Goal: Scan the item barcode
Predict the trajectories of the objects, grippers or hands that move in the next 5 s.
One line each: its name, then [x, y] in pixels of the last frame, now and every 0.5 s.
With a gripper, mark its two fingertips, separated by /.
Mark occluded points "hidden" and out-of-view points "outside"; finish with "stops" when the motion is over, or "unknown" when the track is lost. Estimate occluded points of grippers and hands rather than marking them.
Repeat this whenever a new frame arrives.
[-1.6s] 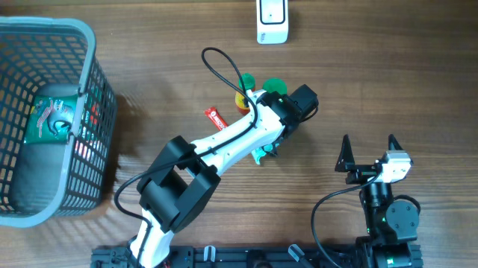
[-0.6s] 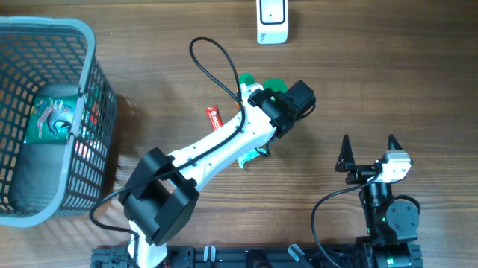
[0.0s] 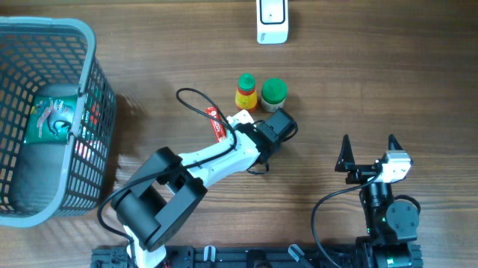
green 3M gloves pack: [64, 118] [64, 118] [64, 118] [64, 118] [64, 118] [64, 118] [64, 118] [64, 118] [64, 115] [49, 102] [68, 84]
small red and white packet: [83, 151] [83, 151] [83, 151] hidden [83, 151] [83, 151] [83, 151] [83, 151] [85, 148] [88, 141] [89, 140]
robot's left gripper: [254, 150]/[260, 146] [249, 137]/[278, 124] [203, 113]/[244, 97] [44, 75]/[74, 27] [13, 135]/[8, 89] [53, 141]/[54, 102] [61, 154]/[64, 118] [67, 153]/[69, 121] [69, 128]/[69, 127] [32, 100]/[32, 100] outside

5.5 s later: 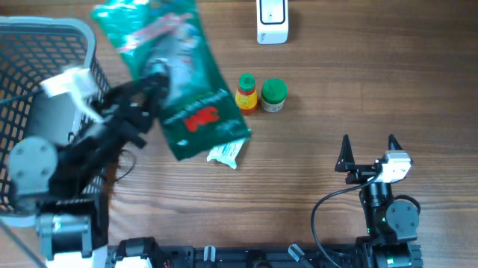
green 3M gloves pack: [172, 73] [223, 103] [273, 134] [271, 147] [285, 167] stops
small red and white packet: hidden hidden [89, 140] [89, 140] [89, 140] [89, 140] [89, 140] hidden [89, 140] [89, 140] [74, 133]
robot's left gripper: [159, 72]/[159, 72] [265, 99]/[265, 99] [273, 123]/[274, 123] [268, 131]/[271, 133] [277, 130]/[285, 137] [259, 89]/[291, 116] [155, 52]/[210, 56] [2, 94]/[26, 48] [39, 140]/[34, 100] [82, 159]/[76, 128] [91, 165]/[87, 138]

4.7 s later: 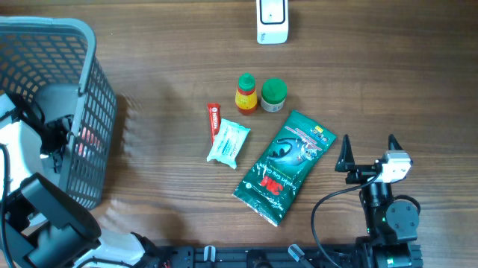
small red and white packet: [89, 140] [65, 129] [41, 117] [40, 99] [169, 93] [254, 115] [270, 131] [270, 138] stops
robot's left gripper: [86, 163]/[82, 134] [89, 161]/[87, 142] [78, 150]/[78, 149] [25, 114]/[24, 112] [181, 89]/[182, 88] [247, 118]/[248, 117] [266, 130]/[267, 130] [249, 141]/[272, 137] [222, 92]/[262, 85] [158, 30]/[212, 15] [149, 25]/[204, 26]

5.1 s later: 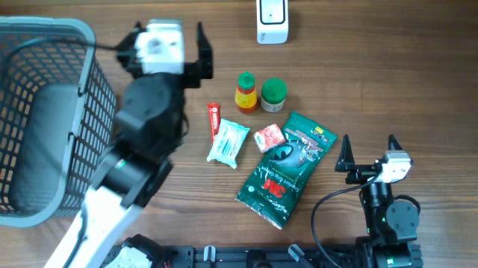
robot's left gripper: [139, 24]/[196, 26] [3, 88]/[85, 89] outside outside outside [35, 224]/[79, 197] [57, 235]/[99, 208] stops
robot's right gripper: [345, 136]/[387, 135] [345, 136]/[387, 135] [345, 136]/[387, 135] [345, 136]/[387, 135] [345, 136]/[387, 135] [345, 136]/[387, 135] [345, 136]/[387, 135] [343, 136]/[383, 134] [306, 165]/[319, 152] [311, 140]/[339, 144] [295, 131]/[322, 136]

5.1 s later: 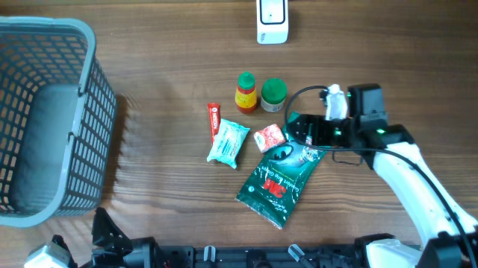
small red and white packet: [270, 138] [270, 138] [268, 139] [274, 139] [282, 161] [284, 167] [300, 145] [326, 114] [320, 55] [292, 14] [273, 4]
robot's right gripper: [286, 127]/[312, 128] [270, 133]/[287, 131] [272, 134]/[275, 134] [280, 130]/[281, 130] [293, 166]/[294, 167] [293, 167]/[294, 168] [304, 142]/[305, 143] [339, 116]/[340, 117] [328, 57]/[329, 58] [298, 14]/[299, 14] outside

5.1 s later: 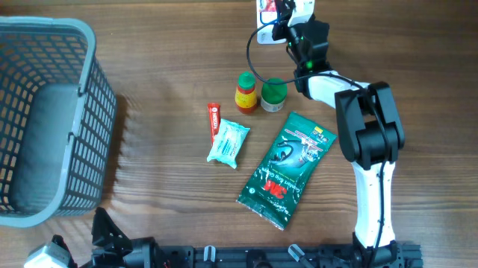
small red and white packet: [270, 4] hidden hidden [474, 100] hidden hidden hidden hidden hidden hidden hidden
red sauce bottle with green cap: [246, 93] [246, 93] [246, 93] [246, 93] [246, 93] [246, 93] [246, 93] [245, 94] [243, 98] [241, 101] [246, 109]
robot's right gripper: outside outside outside outside outside [424, 51]/[433, 85] [288, 69]/[317, 79] [237, 81]/[272, 75] [227, 86]/[254, 80] [234, 82]/[247, 79] [245, 101]/[258, 95]

